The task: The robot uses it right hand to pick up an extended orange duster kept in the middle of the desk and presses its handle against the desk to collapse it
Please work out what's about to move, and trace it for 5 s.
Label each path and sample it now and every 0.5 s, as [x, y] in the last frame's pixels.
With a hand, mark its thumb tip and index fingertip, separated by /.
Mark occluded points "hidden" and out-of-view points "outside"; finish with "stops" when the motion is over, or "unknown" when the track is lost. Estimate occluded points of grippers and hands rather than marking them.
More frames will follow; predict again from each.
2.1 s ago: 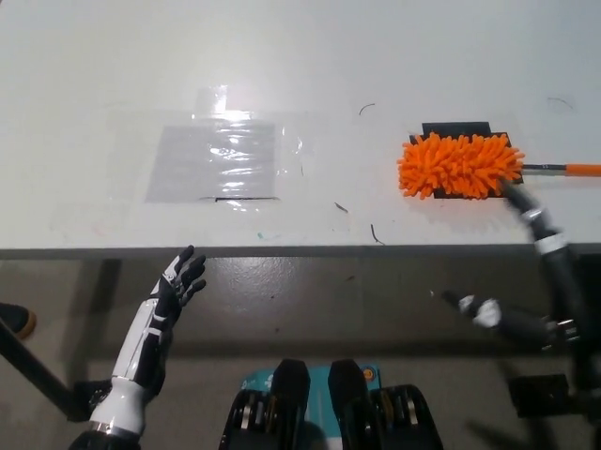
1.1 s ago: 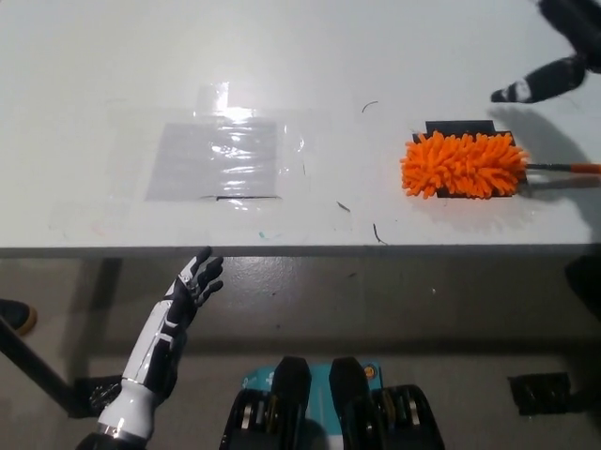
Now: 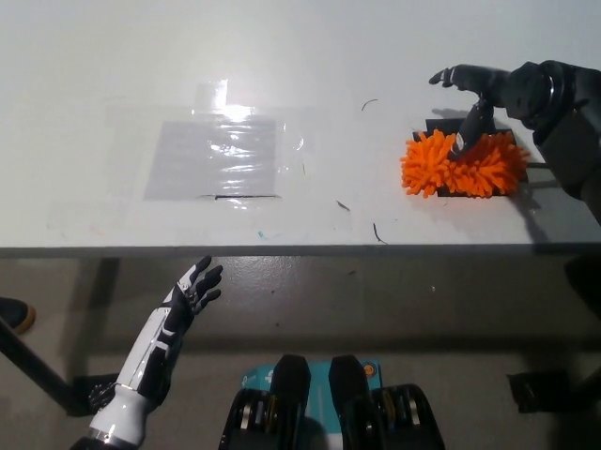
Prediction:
orange duster: [485, 167] [485, 167] [485, 167] [484, 166] [484, 161] [483, 147] hidden hidden hidden [497, 1] [491, 3]
right hand: [451, 157]/[430, 82] [454, 168]/[435, 97] [468, 189]/[444, 124] [481, 205]/[465, 134] [474, 194]/[461, 129] [472, 165]/[470, 116] [476, 90]/[488, 63] [482, 2]/[507, 0] outside outside [473, 0]/[521, 0]

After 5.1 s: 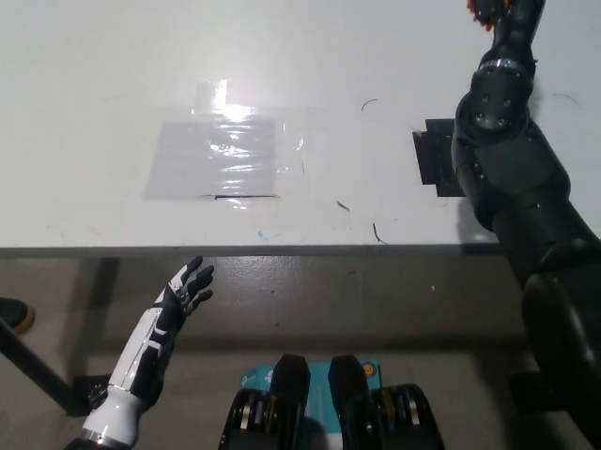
orange duster: [490, 4] [484, 21] [453, 81] [483, 105] [495, 39] [452, 5] [438, 28] [467, 82] [482, 108] stops
right hand: [473, 0]/[521, 0] [450, 32]/[512, 11] [435, 118]/[485, 93] [464, 149]/[508, 122] [492, 66]/[524, 48] outside [507, 64]/[494, 22] [499, 112]/[488, 55] [457, 109]/[457, 31] [434, 137]/[429, 42] [415, 251]/[412, 144]

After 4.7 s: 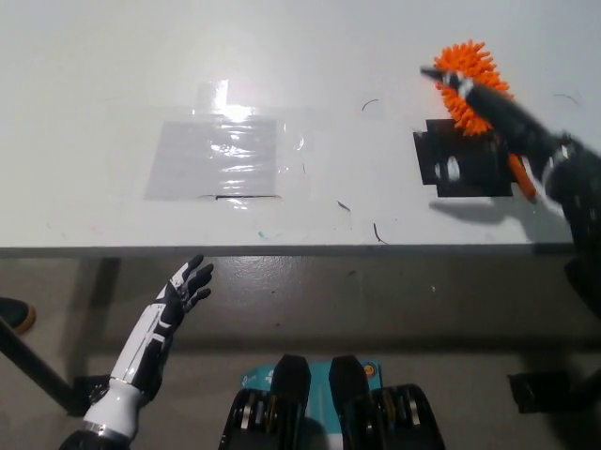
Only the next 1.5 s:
left hand: [209, 276]/[201, 256] [212, 263]/[204, 242] [218, 246]/[209, 224] [223, 233]/[213, 211]
right hand: [435, 171]/[422, 70] [401, 305]/[405, 193] [395, 348]/[421, 234] [410, 310]/[452, 203]

